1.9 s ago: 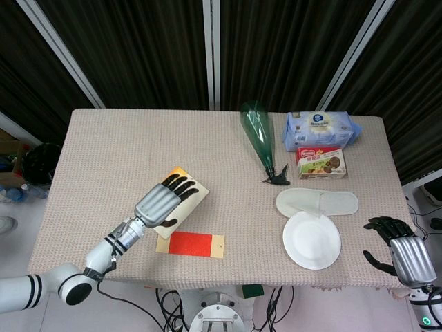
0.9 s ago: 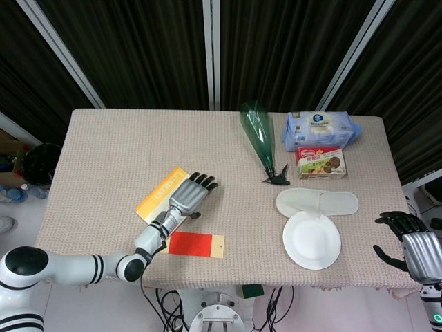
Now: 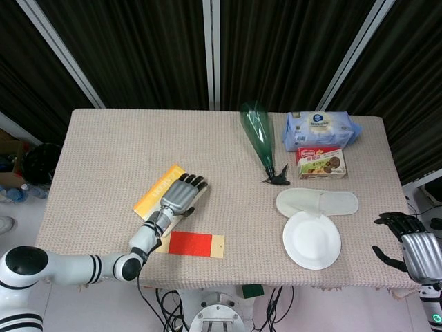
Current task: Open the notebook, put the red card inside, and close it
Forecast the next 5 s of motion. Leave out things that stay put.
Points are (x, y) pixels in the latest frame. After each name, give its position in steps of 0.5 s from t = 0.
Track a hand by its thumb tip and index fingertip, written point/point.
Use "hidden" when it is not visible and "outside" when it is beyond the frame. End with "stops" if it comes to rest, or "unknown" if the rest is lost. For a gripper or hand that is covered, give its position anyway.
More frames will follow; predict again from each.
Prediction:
yellow and cream notebook: (171, 199) (168, 198) (162, 191) (145, 178) (138, 173) (163, 184) (183, 189) (174, 186) (159, 191) (165, 198) (166, 199)
left robot hand: (194, 208)/(207, 184) (191, 207)/(204, 183) (184, 198)/(195, 176) (166, 176)/(169, 162) (146, 165)/(148, 152) (165, 167)/(163, 154) (176, 167)/(173, 159) (154, 163)/(153, 155) (127, 168)/(126, 159) (137, 185)/(137, 169) (155, 196)/(164, 159)
right robot hand: (373, 246)/(374, 221) (374, 246)/(375, 222) (374, 248)/(376, 223) (374, 247)/(375, 222) (373, 248)/(374, 223) (373, 247)/(374, 222) (373, 246)/(373, 222) (368, 245)/(368, 221) (366, 245)/(365, 221) stops

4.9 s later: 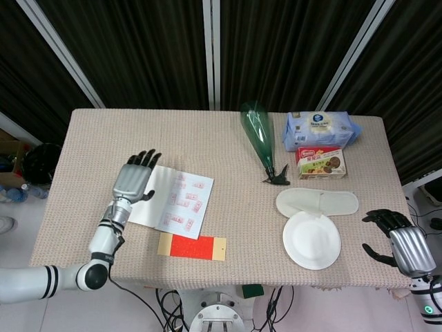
yellow and cream notebook: (166, 199) (166, 199) (166, 199) (170, 193) (174, 186) stops
red card with tan ends: (192, 246) (192, 246) (193, 246) (195, 242) (197, 241) (197, 241) (197, 241) (197, 241) (195, 237) (189, 218) (186, 193)
left robot hand: (153, 191)/(161, 154) (162, 215)/(177, 180) (169, 234)/(190, 201) (176, 225)/(194, 192) (181, 221)/(197, 191) (182, 235)/(198, 209) (183, 250)/(202, 224) (183, 252)/(201, 226) (182, 245)/(196, 223) (178, 226)/(188, 204) (177, 203)/(183, 181)

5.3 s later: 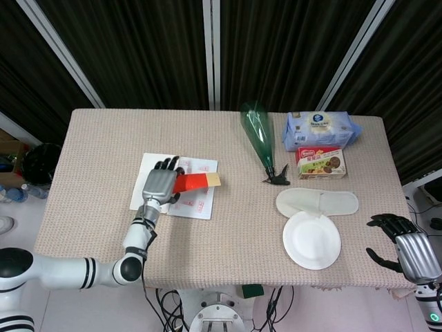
red card with tan ends: (187, 183) (192, 185) (188, 183) (185, 180) (184, 180) (184, 180) (182, 182) (178, 188) (177, 192) stops
left robot hand: (180, 194)/(184, 172) (182, 192)/(194, 172) (175, 188)/(191, 170) (174, 180)/(188, 165) (183, 173)/(191, 164) (193, 174)/(198, 167) (193, 179)/(196, 171) (190, 185)/(193, 179) (171, 183)/(174, 178) (150, 178)/(152, 173) (158, 180)/(160, 175)

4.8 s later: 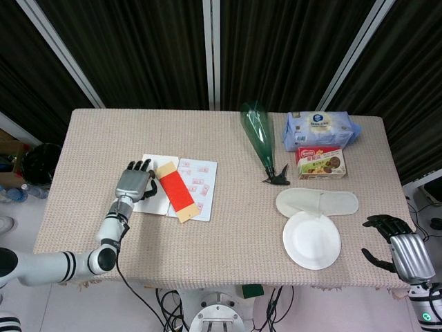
red card with tan ends: (177, 192) (182, 194) (188, 194) (188, 194) (188, 194) (188, 194) (188, 192) (186, 189) stops
left robot hand: (153, 180)/(154, 175) (166, 179)/(168, 174) (181, 180)/(183, 175) (197, 216)/(204, 185) (188, 226)/(209, 196) (187, 228)/(209, 196) (187, 224)/(204, 190) (181, 220)/(195, 186) (177, 224)/(195, 190) (191, 204)/(202, 190) (194, 199)/(202, 191)

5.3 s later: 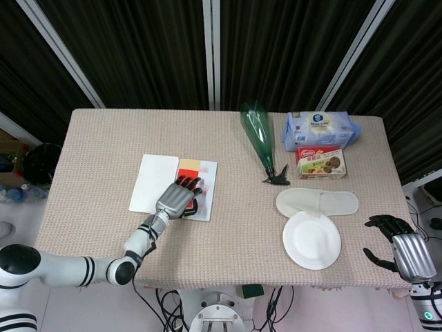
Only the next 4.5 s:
yellow and cream notebook: (173, 187) (171, 187) (170, 187) (170, 187) (170, 187) (171, 186) (175, 186) (186, 186) (194, 188) (194, 189)
left robot hand: (195, 199)/(202, 191) (187, 197)/(192, 189) (186, 198)/(192, 186) (171, 208)/(179, 184) (157, 214)/(167, 184) (153, 212)/(162, 178) (156, 210)/(164, 170) (166, 208)/(176, 167) (167, 203)/(175, 166) (156, 201)/(164, 163)

